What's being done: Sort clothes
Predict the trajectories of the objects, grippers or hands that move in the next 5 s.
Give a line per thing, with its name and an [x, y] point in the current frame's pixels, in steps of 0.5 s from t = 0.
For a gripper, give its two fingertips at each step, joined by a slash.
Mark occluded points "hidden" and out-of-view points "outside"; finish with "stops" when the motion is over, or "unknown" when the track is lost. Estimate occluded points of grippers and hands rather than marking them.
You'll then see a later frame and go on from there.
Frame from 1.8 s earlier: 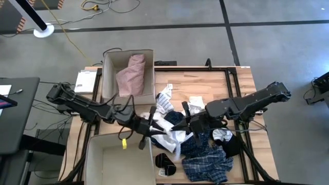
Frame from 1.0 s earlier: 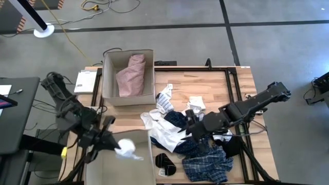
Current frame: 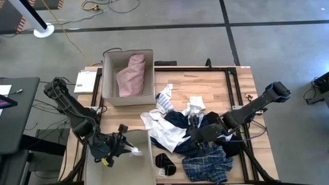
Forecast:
white sock: [161, 134] [161, 134] [161, 134] [161, 134] [161, 134] [161, 134] [160, 134] [159, 134] [162, 133] [166, 130] [168, 128]
robot's left gripper: [133, 147]/[132, 151] [134, 147]/[129, 157] [132, 150]/[126, 161] [134, 147]/[129, 157] [134, 147]/[129, 157] [134, 147]/[129, 157] [134, 147]/[129, 157] [134, 147]/[129, 157] [137, 142]/[133, 153] [150, 123]/[148, 134] [161, 120]/[159, 131]
robot's right gripper: [184, 145]/[182, 138] [180, 145]/[179, 138] [167, 140]/[166, 134] [165, 132]/[164, 127] [165, 133]/[165, 128] [165, 133]/[165, 130] [165, 133]/[164, 131] [160, 136]/[160, 136] [161, 132]/[161, 132] [171, 121]/[171, 121] [172, 119]/[172, 119]

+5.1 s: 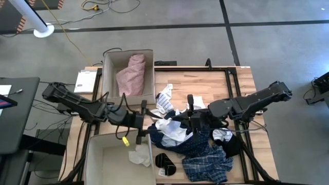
white sock: [168, 127] [170, 127] [173, 131] [170, 134] [163, 138] [146, 152] [131, 164] [135, 153] [136, 157] stops
robot's left gripper: [163, 119]/[161, 130] [169, 119]/[169, 127] [169, 126]/[169, 126] [165, 131]/[165, 131] [158, 137]/[158, 137] [145, 146]/[145, 146] [122, 164]/[122, 164] [131, 147]/[131, 148] [133, 149]/[130, 157] [135, 150]/[131, 161] [144, 140]/[141, 151]
robot's right gripper: [172, 119]/[172, 119] [172, 121]/[172, 121] [173, 122]/[173, 122] [174, 125]/[174, 124] [177, 134]/[175, 128] [179, 137]/[176, 126] [184, 136]/[182, 126] [179, 135]/[178, 126] [174, 131]/[173, 124] [173, 130]/[173, 129] [176, 130]/[176, 129]

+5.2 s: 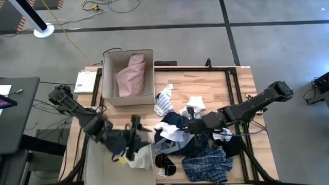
white sock: [170, 132] [171, 132] [172, 132] [169, 130] [157, 136] [139, 146] [131, 151] [130, 151] [129, 151] stops
robot's left gripper: [153, 131]/[151, 142] [166, 132]/[163, 142] [169, 124]/[169, 131] [169, 127]/[169, 128] [156, 129]/[156, 129] [132, 146]/[132, 146] [128, 147]/[128, 148] [126, 143]/[125, 150] [131, 146]/[128, 157] [129, 144]/[127, 157] [127, 142]/[124, 155]
robot's right gripper: [177, 130]/[177, 130] [176, 130]/[176, 129] [176, 129]/[176, 129] [178, 132]/[177, 127] [179, 133]/[178, 123] [181, 131]/[180, 122] [185, 136]/[184, 127] [188, 134]/[187, 124] [193, 123]/[194, 114] [192, 109]/[193, 102] [190, 106]/[191, 100]

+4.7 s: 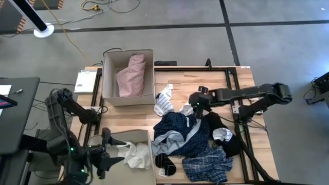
white sock: [192, 106] [191, 107] [188, 107] [186, 109] [185, 111] [184, 112] [179, 115] [158, 124] [137, 132] [126, 151] [128, 151]
white sock: [193, 106] [191, 107] [189, 108] [186, 107] [182, 105] [183, 105] stops
robot's left gripper: [127, 144]/[125, 158] [126, 137]/[124, 151] [126, 132]/[124, 145] [141, 118]/[141, 131] [158, 108]/[158, 120] [176, 109]/[175, 121] [181, 114]/[181, 119] [170, 111]/[170, 111] [136, 126]/[136, 126] [118, 154]/[118, 154] [130, 142]/[130, 143]
robot's right gripper: [192, 107]/[193, 99] [190, 106]/[191, 104] [188, 104]/[188, 104] [187, 105]/[187, 105] [187, 110]/[187, 110] [186, 110]/[186, 110] [186, 110]/[186, 110] [188, 117]/[188, 115] [190, 130]/[187, 121] [186, 135]/[185, 127] [177, 137]/[175, 129]

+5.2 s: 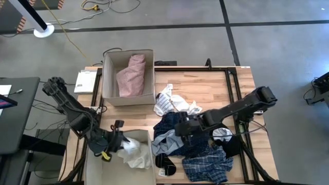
white sock: [131, 146] [136, 150] stops
navy dotted boxer shorts: [181, 135] [181, 135] [181, 135] [181, 135] [181, 134] [181, 128] [181, 129] [183, 134] [183, 135] [178, 131] [172, 126]
robot's left gripper: [130, 142]/[128, 148] [129, 140]/[125, 153] [129, 141]/[125, 153] [129, 140]/[125, 152] [135, 136]/[131, 149] [148, 118]/[147, 132] [167, 112]/[164, 127] [185, 123]/[178, 137] [185, 132]/[184, 133] [176, 121]/[176, 121] [169, 107]/[169, 107]
robot's right gripper: [176, 135]/[175, 128] [175, 135]/[174, 128] [176, 133]/[175, 130] [176, 131]/[176, 131] [176, 126]/[176, 125] [180, 114]/[180, 114] [182, 117]/[182, 117] [181, 123]/[181, 123] [178, 127]/[178, 126] [190, 132]/[188, 119] [186, 137]/[185, 124]

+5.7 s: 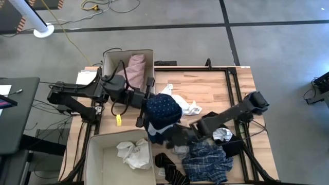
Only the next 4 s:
navy dotted boxer shorts: [162, 118] [158, 106] [153, 95] [148, 81] [141, 71] [141, 81] [141, 85] stops
robot's left gripper: [168, 108]/[168, 108] [165, 113]/[165, 113] [153, 92]/[153, 92] [140, 51]/[140, 51] [126, 37]/[126, 37] [125, 61]/[126, 61] [125, 65]/[125, 65] [125, 63]/[125, 65] [123, 59]/[126, 64]
robot's right gripper: [158, 130]/[160, 119] [144, 111]/[144, 111] [145, 94]/[145, 93] [148, 67]/[148, 67] [139, 59]/[139, 58] [142, 78]/[142, 77] [150, 83]/[149, 77] [162, 96]/[160, 88] [159, 103]/[156, 94]

